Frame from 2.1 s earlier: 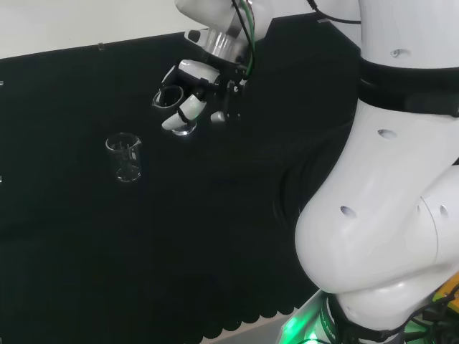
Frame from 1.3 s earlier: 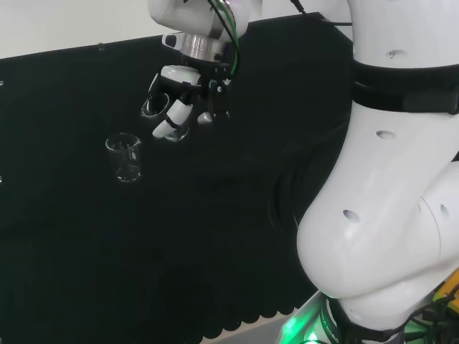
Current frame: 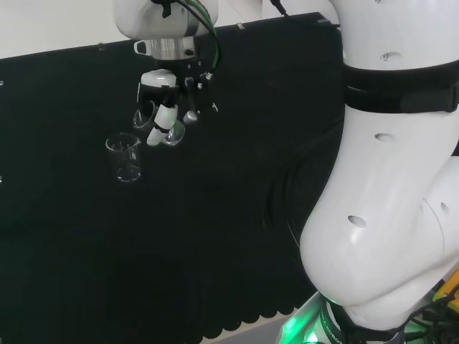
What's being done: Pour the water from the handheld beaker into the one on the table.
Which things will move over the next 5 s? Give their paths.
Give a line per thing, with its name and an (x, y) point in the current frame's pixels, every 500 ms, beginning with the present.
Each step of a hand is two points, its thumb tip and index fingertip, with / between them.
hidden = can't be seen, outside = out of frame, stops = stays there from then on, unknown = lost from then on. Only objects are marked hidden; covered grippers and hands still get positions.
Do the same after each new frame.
clear glass beaker: (159, 124) (162, 123) (153, 125) (151, 126) (151, 126) (151, 128) (150, 126) (147, 125) stops
white and black robot hand: (151, 143)/(142, 118) (154, 142)/(145, 116) (145, 146)/(136, 120) (145, 147)/(135, 121) (146, 147)/(136, 121) (146, 148)/(136, 123) (146, 148)/(135, 122) stops

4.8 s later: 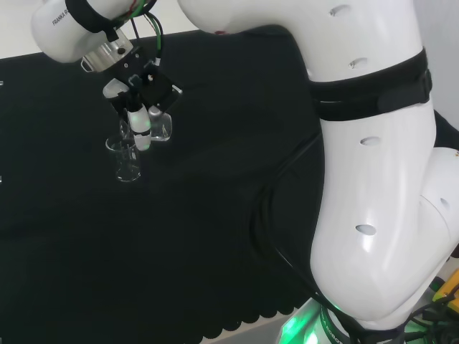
clear glass beaker: (145, 125) (146, 124) (148, 125) (150, 126) (153, 127) (156, 128) (158, 128) (155, 124) (152, 122) (148, 120) (148, 120)
white and black robot hand: (143, 148)/(131, 122) (145, 148)/(133, 121) (147, 148)/(135, 122) (150, 149)/(137, 123) (153, 150)/(140, 124) (156, 151)/(143, 125) (158, 150)/(145, 125) (155, 146)/(142, 121) (152, 144)/(139, 119) (148, 142)/(136, 117) (148, 142)/(135, 117)

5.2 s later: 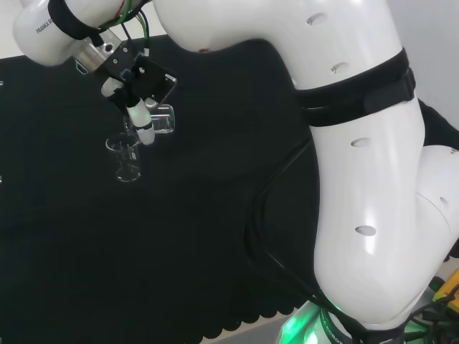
clear glass beaker: (148, 120) (142, 120) (143, 120) (144, 121) (145, 121) (144, 122) (143, 123) (140, 119) stops

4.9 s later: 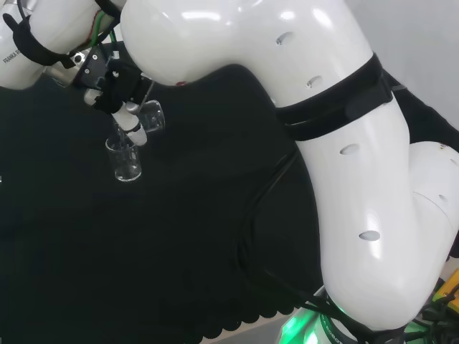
clear glass beaker: (139, 120) (139, 120) (139, 120) (139, 119) (138, 118) (139, 118) (136, 115) (138, 116) (139, 116) (135, 112) (137, 106)
white and black robot hand: (142, 143)/(127, 119) (142, 143)/(127, 119) (143, 143)/(127, 120) (143, 143)/(127, 119) (143, 142)/(126, 118) (143, 142)/(127, 118) (140, 138)/(124, 115) (141, 140)/(125, 116) (142, 140)/(127, 116) (138, 136)/(122, 112) (139, 130)/(124, 105)

